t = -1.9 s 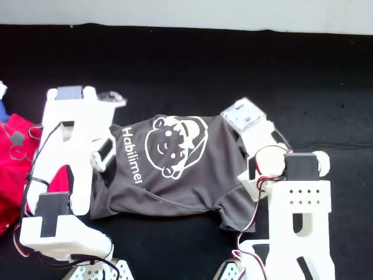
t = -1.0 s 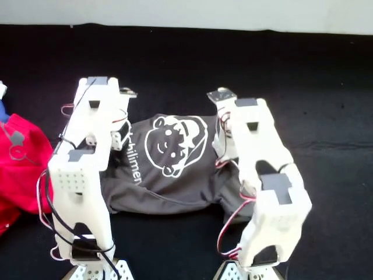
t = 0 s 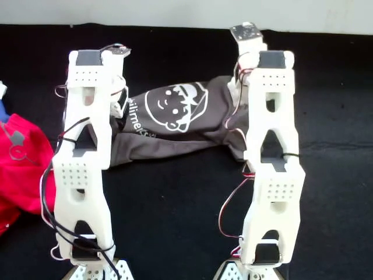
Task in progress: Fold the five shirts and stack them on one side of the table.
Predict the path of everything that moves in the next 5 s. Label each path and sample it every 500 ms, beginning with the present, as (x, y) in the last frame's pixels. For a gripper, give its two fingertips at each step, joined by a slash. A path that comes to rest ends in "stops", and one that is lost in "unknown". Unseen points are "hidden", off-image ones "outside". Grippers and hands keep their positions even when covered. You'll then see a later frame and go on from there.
gray T-shirt with white cartoon face: (175, 123) (175, 123) (174, 123) (174, 124) (174, 125) (173, 132) (172, 140) stops
left gripper: (121, 131)/(111, 127) (132, 141)/(122, 137) (134, 147)/(122, 144) (136, 154)/(122, 150) (138, 160)/(122, 157) (129, 192)/(124, 190) (126, 200)/(117, 196) (131, 194)/(113, 188) (138, 203)/(121, 198) (128, 203)/(122, 199) (120, 197)/(116, 194)
right gripper: (238, 104)/(247, 103) (248, 105)/(257, 104) (253, 108)/(263, 108) (257, 111)/(269, 111) (262, 114)/(275, 115) (262, 114)/(275, 115) (262, 114)/(275, 115) (262, 114)/(275, 115) (262, 114)/(275, 115) (259, 124)/(272, 125) (251, 147)/(263, 147)

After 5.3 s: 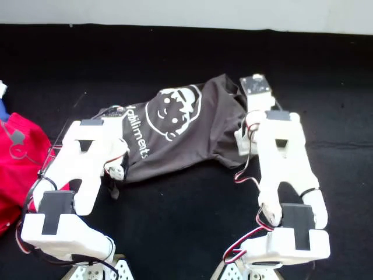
gray T-shirt with white cartoon face: (173, 135) (173, 135) (174, 136) (177, 133) (178, 135) (178, 138) (178, 139) (178, 139) (178, 139) stops
left gripper: (115, 190)/(111, 187) (115, 190)/(111, 187) (115, 190)/(111, 187) (109, 178)/(104, 176) (106, 174)/(101, 172) (105, 176)/(100, 173) (100, 180)/(95, 177) stops
right gripper: (246, 157)/(258, 156) (247, 161)/(256, 160) (251, 160)/(257, 160) (256, 158)/(262, 157) (250, 170)/(257, 168) (240, 186)/(249, 184) (243, 180)/(255, 177) (249, 187)/(258, 185) (254, 189)/(260, 187) (255, 192)/(262, 191) (250, 194)/(257, 193)

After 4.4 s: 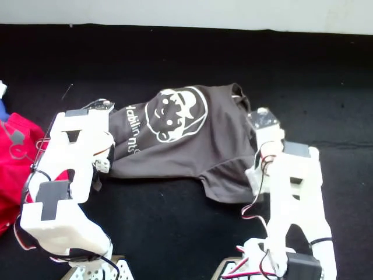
gray T-shirt with white cartoon face: (180, 141) (180, 141) (180, 140) (182, 131) (186, 120) (195, 100) (201, 96) (199, 112) (197, 128) (194, 135) (189, 120)
left gripper: (100, 183)/(95, 180) (100, 183)/(95, 180) (100, 180)/(95, 177) (100, 168)/(95, 165) (98, 147)/(93, 145) (84, 103)/(79, 101) (65, 84)/(59, 82) (70, 85)/(65, 84) (76, 87)/(71, 85) (82, 80)/(77, 79) (91, 57)/(86, 55)
right gripper: (256, 192)/(263, 191) (251, 194)/(258, 192) (250, 188)/(256, 187) (263, 154)/(269, 152) (280, 113)/(286, 112) (312, 52)/(319, 51) (338, 18)/(346, 19) (322, 28)/(330, 28) (306, 38)/(313, 37) (291, 42)/(298, 41) (278, 37)/(285, 37)

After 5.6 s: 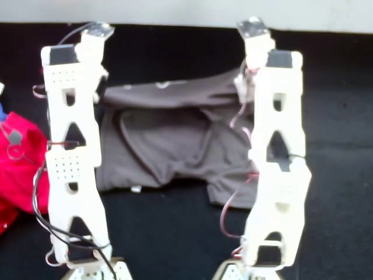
gray T-shirt with white cartoon face: (186, 138) (186, 142) (186, 147) (186, 150) (186, 150) (186, 150) (186, 150) (186, 147) stops
left gripper: (100, 100)/(95, 98) (98, 132)/(93, 129) (99, 157)/(92, 153) (100, 175)/(91, 171) (102, 175)/(89, 167) (97, 127)/(84, 121) (118, 125)/(113, 123) (97, 119)/(93, 117) (99, 107)/(93, 106) (107, 149)/(100, 146) (112, 173)/(106, 170)
right gripper: (245, 93)/(251, 93) (252, 123)/(257, 123) (254, 155)/(260, 155) (255, 180)/(262, 180) (254, 179)/(264, 180) (261, 140)/(274, 139) (233, 127)/(241, 126) (250, 121)/(257, 121) (264, 106)/(274, 107) (253, 116)/(263, 117) (228, 173)/(238, 172)

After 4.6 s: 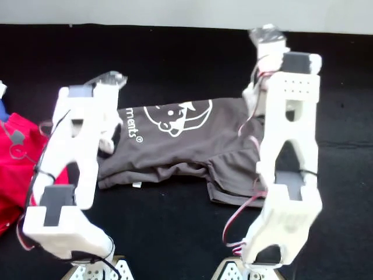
left gripper: (109, 157)/(101, 154) (113, 177)/(107, 174) stops
right gripper: (251, 118)/(261, 119) (223, 187)/(232, 185) (219, 193)/(227, 190) (212, 193)/(219, 190) (217, 183)/(223, 180) (219, 184)/(224, 181) (215, 186)/(221, 183) (212, 188)/(218, 185) (209, 190)/(216, 186) (214, 187)/(223, 183) (225, 183)/(234, 179)

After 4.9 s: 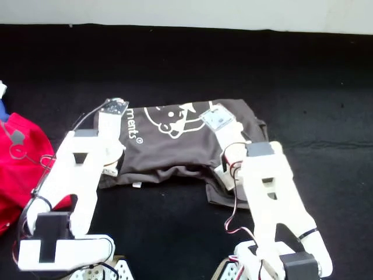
left gripper: (113, 177)/(107, 175) (110, 183)/(104, 181) (107, 189)/(101, 186) (103, 170)/(96, 167) (107, 177)/(94, 173) (106, 182)/(92, 177) (99, 184)/(91, 180) (99, 182)/(88, 177) (105, 162)/(91, 157) (109, 147)/(98, 143) (105, 140)/(96, 136)
right gripper: (225, 181)/(234, 178) (228, 188)/(235, 184) (230, 194)/(237, 191) (229, 167)/(238, 164) (232, 170)/(241, 167) (234, 172)/(243, 169) (234, 172)/(243, 169) (245, 163)/(255, 161) (263, 139)/(273, 139) (256, 129)/(264, 129) (261, 123)/(267, 124)

